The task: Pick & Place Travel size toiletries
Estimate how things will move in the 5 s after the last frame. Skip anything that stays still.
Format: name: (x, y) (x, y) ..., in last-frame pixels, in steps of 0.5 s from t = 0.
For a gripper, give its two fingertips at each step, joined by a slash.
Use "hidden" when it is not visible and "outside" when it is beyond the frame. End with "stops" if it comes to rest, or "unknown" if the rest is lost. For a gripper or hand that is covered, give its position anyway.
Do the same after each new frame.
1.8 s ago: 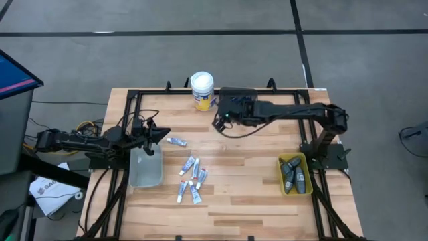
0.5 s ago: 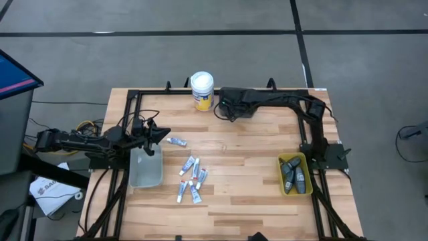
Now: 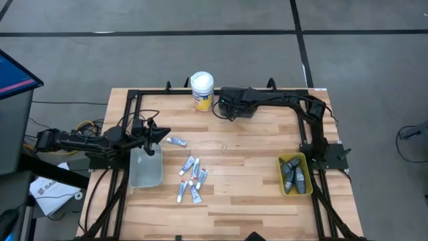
robot's left gripper: (170, 129)/(170, 129) (170, 129)/(170, 129) (170, 129)/(170, 129) (170, 129)/(170, 129) (170, 128)/(170, 128) (169, 128)/(169, 128) (174, 132)/(174, 133) (190, 132)/(192, 142) (187, 134)/(190, 146) (181, 136)/(184, 147) (185, 139)/(186, 151)
robot's right gripper: (237, 106)/(240, 103) (242, 99)/(248, 93) (267, 119)/(271, 113) (269, 128)/(272, 122) (282, 132)/(282, 127) (271, 149)/(271, 149) (271, 154)/(271, 153) stops

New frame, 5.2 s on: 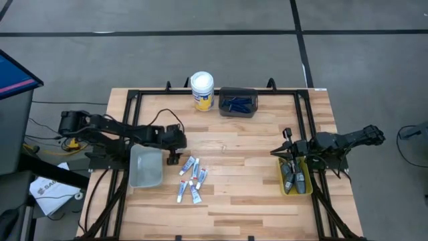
robot's left gripper: (182, 141)/(183, 153) (181, 139)/(181, 152) (183, 143)/(181, 154) (184, 142)/(183, 149) (183, 144)/(183, 146) (189, 139)/(189, 139) (180, 131)/(180, 131) (160, 150)/(160, 150) (154, 159)/(155, 160) (167, 155)/(170, 161) (180, 142)/(186, 152)

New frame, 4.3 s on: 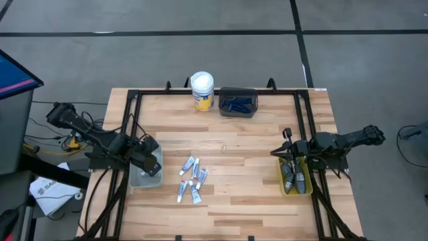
robot's left gripper: (155, 157)/(158, 160) (178, 145)/(182, 154) (180, 143)/(187, 153) (188, 145)/(193, 154) (187, 150)/(192, 159) (190, 152)/(193, 161) (188, 162)/(189, 175) (180, 164)/(185, 175) (178, 165)/(184, 175) (177, 169)/(183, 179) (178, 171)/(182, 178)

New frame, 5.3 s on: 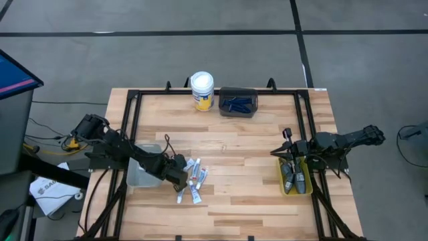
small toothpaste tube: (187, 167) (184, 163) (182, 160) hidden hidden (142, 159) stops
robot's left gripper: (179, 173)/(181, 176) (181, 173)/(182, 175) (159, 166)/(161, 167) (143, 163)/(145, 165) (149, 165)/(154, 169) (186, 188)/(182, 198) (181, 207)/(172, 215) (185, 203)/(176, 208) (188, 197)/(182, 200) (187, 196)/(185, 197) (197, 183)/(196, 186)

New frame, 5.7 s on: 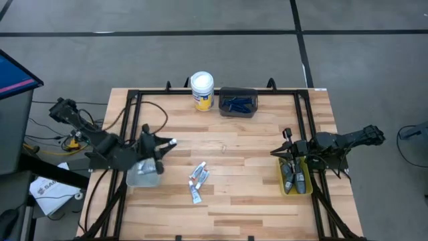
small toothpaste tube: (165, 145) (159, 159) (152, 173) (148, 176) hidden (147, 176) stops
robot's left gripper: (174, 139)/(176, 142) (167, 157)/(167, 161) (160, 172)/(160, 174) (156, 176)/(157, 180) (169, 176)/(167, 183) (185, 180)/(181, 192) (195, 179)/(189, 192) (194, 183)/(187, 194) (192, 187)/(188, 194) stops

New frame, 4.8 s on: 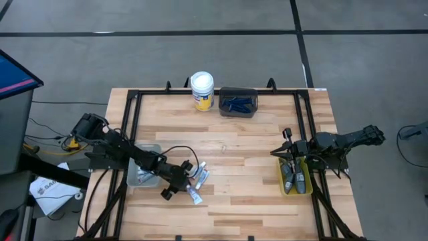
small toothpaste tube: (194, 194) (197, 184) (200, 173) (186, 171) (171, 169) (159, 167) (156, 167) (154, 167) (154, 166) (155, 163) (156, 161)
robot's left gripper: (191, 186)/(187, 192) (190, 188)/(189, 190) (192, 172)/(192, 174) (167, 161)/(169, 163) (161, 170)/(162, 171) (145, 167)/(147, 168) (135, 164)/(138, 165) (140, 160)/(144, 164) (170, 155)/(176, 164) (191, 148)/(198, 157) (199, 149)/(205, 158)

